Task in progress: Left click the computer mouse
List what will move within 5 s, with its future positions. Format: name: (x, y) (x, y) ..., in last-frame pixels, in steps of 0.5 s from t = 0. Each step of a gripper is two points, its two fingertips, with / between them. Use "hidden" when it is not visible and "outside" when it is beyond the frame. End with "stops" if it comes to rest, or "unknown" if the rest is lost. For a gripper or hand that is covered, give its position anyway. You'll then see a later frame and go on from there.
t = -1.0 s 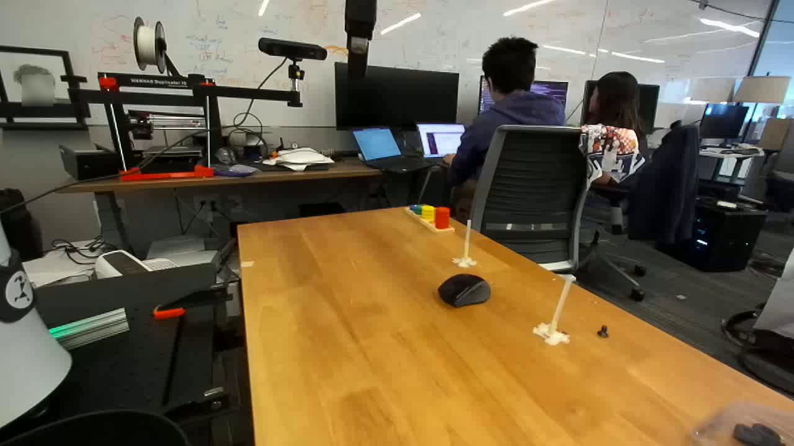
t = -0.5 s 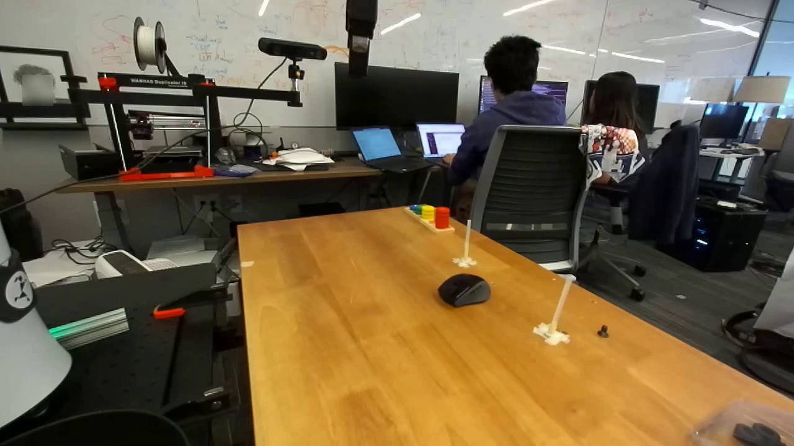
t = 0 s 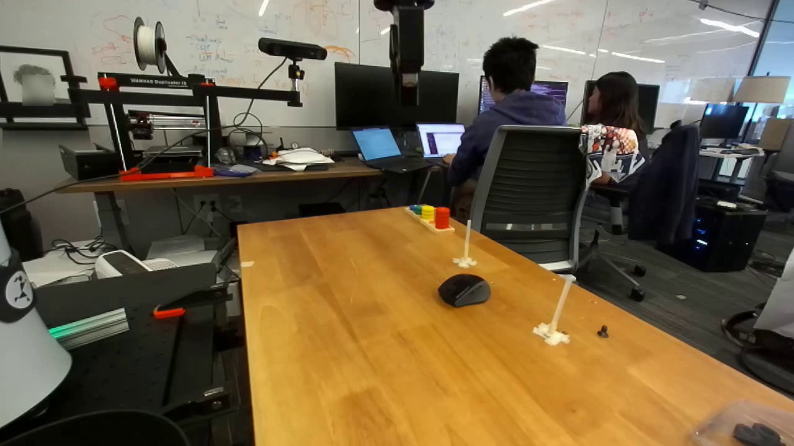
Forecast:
gripper: (410, 107)/(402, 103) (431, 160)/(426, 154) (444, 201)/(444, 201) (455, 237)/(455, 237) (458, 261)/(458, 261) (460, 282)/(460, 281) (461, 292)/(461, 292) (464, 290)/(464, 290) (464, 279)/(464, 279) (455, 225)/(455, 225) (443, 172)/(443, 172)

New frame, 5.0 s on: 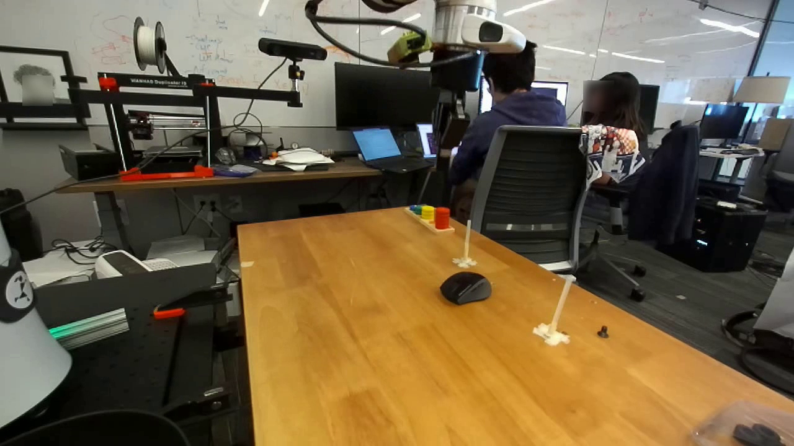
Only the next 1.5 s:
gripper: (443, 172)/(443, 172) (421, 132)/(421, 132) stops

